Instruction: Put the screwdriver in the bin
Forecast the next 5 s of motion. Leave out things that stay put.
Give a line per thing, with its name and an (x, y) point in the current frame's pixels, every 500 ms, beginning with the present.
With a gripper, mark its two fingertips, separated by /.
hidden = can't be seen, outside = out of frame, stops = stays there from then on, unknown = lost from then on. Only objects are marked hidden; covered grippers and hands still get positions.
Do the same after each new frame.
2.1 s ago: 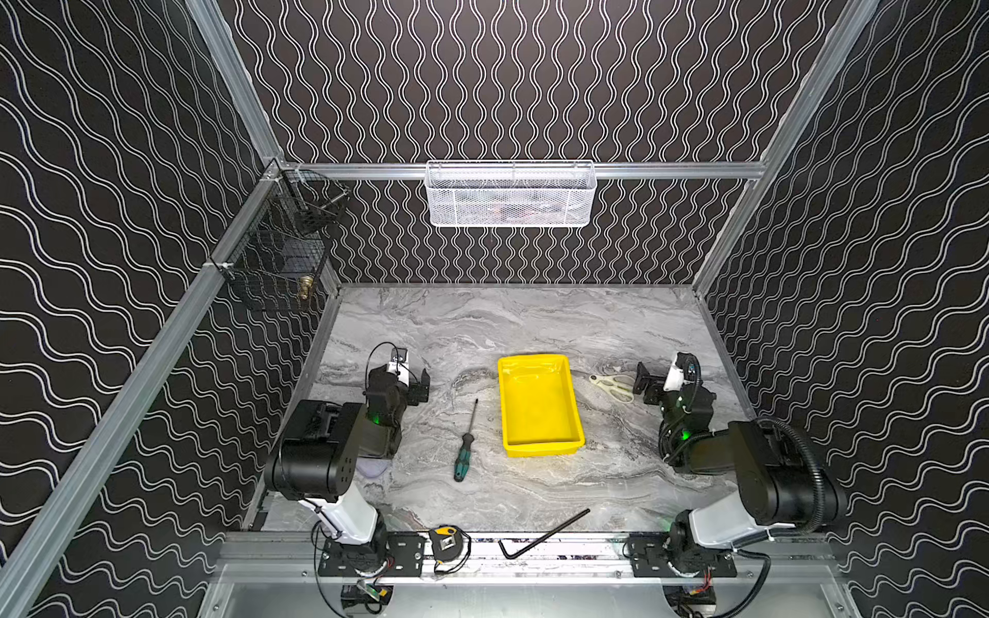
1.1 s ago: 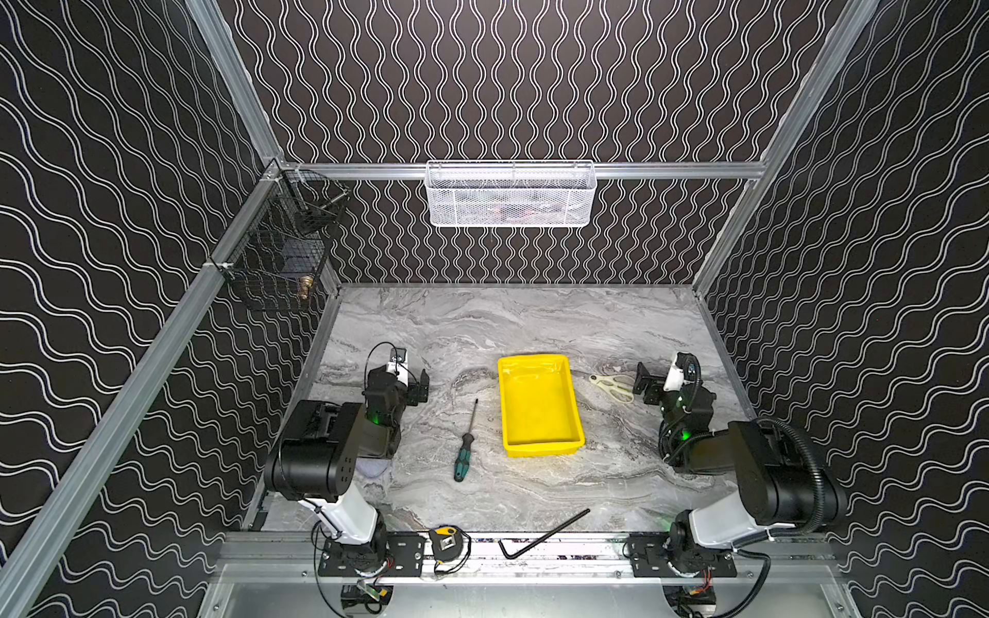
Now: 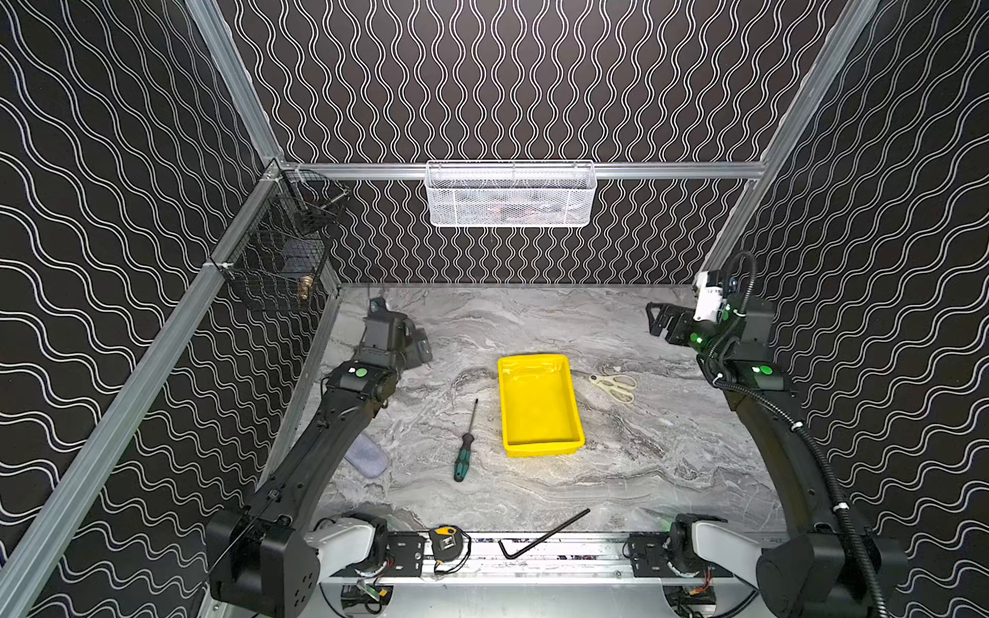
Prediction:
green-handled screwdriver: (465, 443) (465, 443) (465, 443) (465, 443) (465, 443) (465, 443) (465, 443) (463, 439) (464, 425) (477, 410) (502, 404)
left gripper: (376, 334)/(423, 334) (410, 412)/(457, 413) (425, 446)/(471, 448) (433, 452)/(476, 457) (441, 461)/(475, 466) (449, 463)/(472, 467) (449, 461)/(471, 464) (447, 456)/(469, 459) (449, 442)/(470, 446) (462, 426)/(482, 431) (487, 420)/(507, 425)
right gripper: (647, 306)/(655, 331) (627, 348)/(638, 367) (617, 366)/(629, 383) stops

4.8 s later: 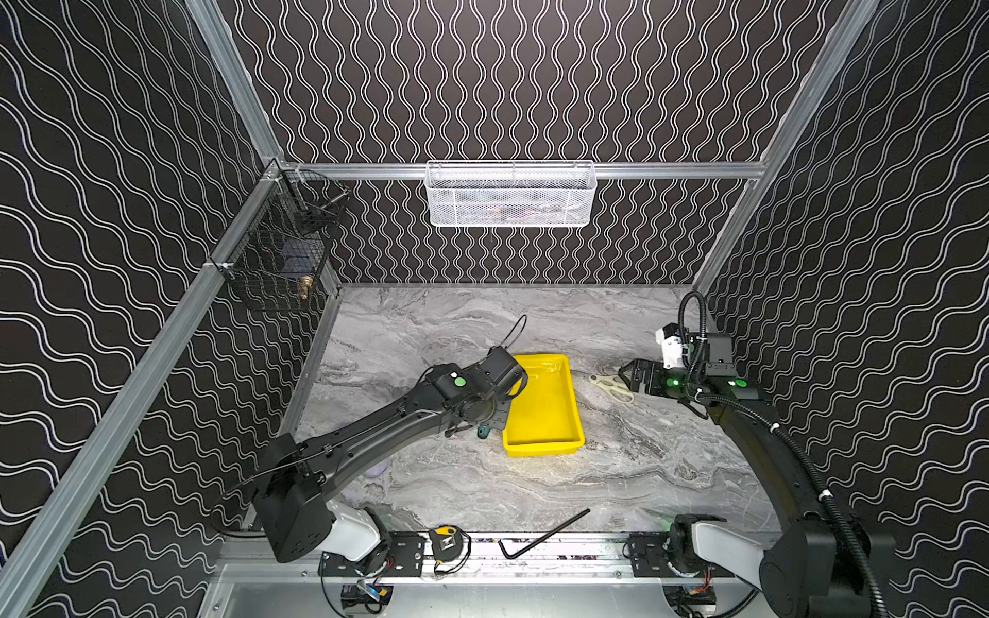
green-handled screwdriver: (493, 403) (516, 405) (535, 404) (539, 408) stops
left gripper: (477, 419)/(498, 423) (501, 422)/(521, 428) (518, 419)/(538, 425) (522, 424)/(542, 430) (524, 426)/(544, 433) (521, 426)/(545, 433) (522, 413)/(556, 422) (502, 388)/(538, 397) (450, 363)/(497, 376) (391, 362)/(442, 369) (370, 374)/(420, 374)
right gripper: (618, 369)/(630, 386) (618, 369)/(630, 386) (618, 369)/(630, 386) (617, 370)/(629, 387) (617, 371)/(629, 388) (617, 371)/(629, 388) (617, 368)/(629, 385) (621, 359)/(634, 380) (642, 338)/(649, 366) (645, 357)/(683, 369) (641, 372)/(687, 379)

